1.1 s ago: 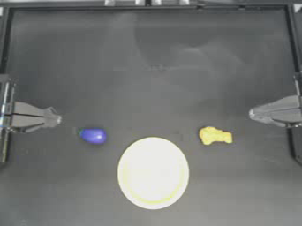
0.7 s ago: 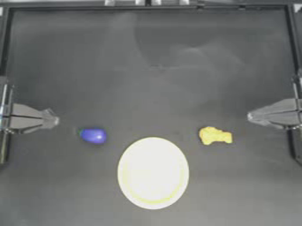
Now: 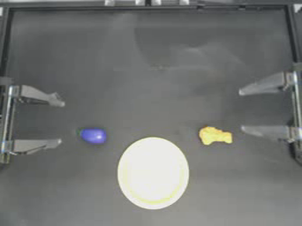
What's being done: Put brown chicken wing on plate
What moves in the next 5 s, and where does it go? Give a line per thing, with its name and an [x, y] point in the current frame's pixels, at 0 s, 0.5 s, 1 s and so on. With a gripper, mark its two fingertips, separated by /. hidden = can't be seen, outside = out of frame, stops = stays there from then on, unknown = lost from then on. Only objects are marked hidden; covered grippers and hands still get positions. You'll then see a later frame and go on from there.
brown chicken wing: [215, 136] [215, 136] [215, 136] [215, 136] [215, 136] [215, 136] [216, 136] [202, 139] [186, 144] [169, 158] [157, 167]
right gripper: [239, 93]/[242, 128] [229, 95]/[231, 129] [218, 98]/[221, 130] [213, 108]/[215, 138] [209, 116]/[211, 145] [206, 120]/[208, 148] [208, 128]/[209, 142] [195, 134]/[196, 146] [179, 141]/[180, 152] [163, 154]/[165, 165] [151, 165]/[154, 175]

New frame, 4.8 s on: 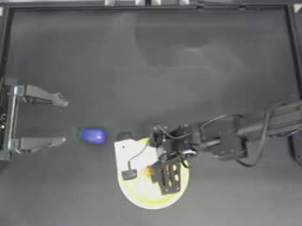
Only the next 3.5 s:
right gripper: [152, 164]/[155, 175] [149, 166]/[153, 177] [147, 162]/[153, 183] [148, 150]/[155, 179] [153, 137]/[158, 166] [157, 124]/[161, 154] [171, 116]/[173, 145] [184, 110]/[185, 140]

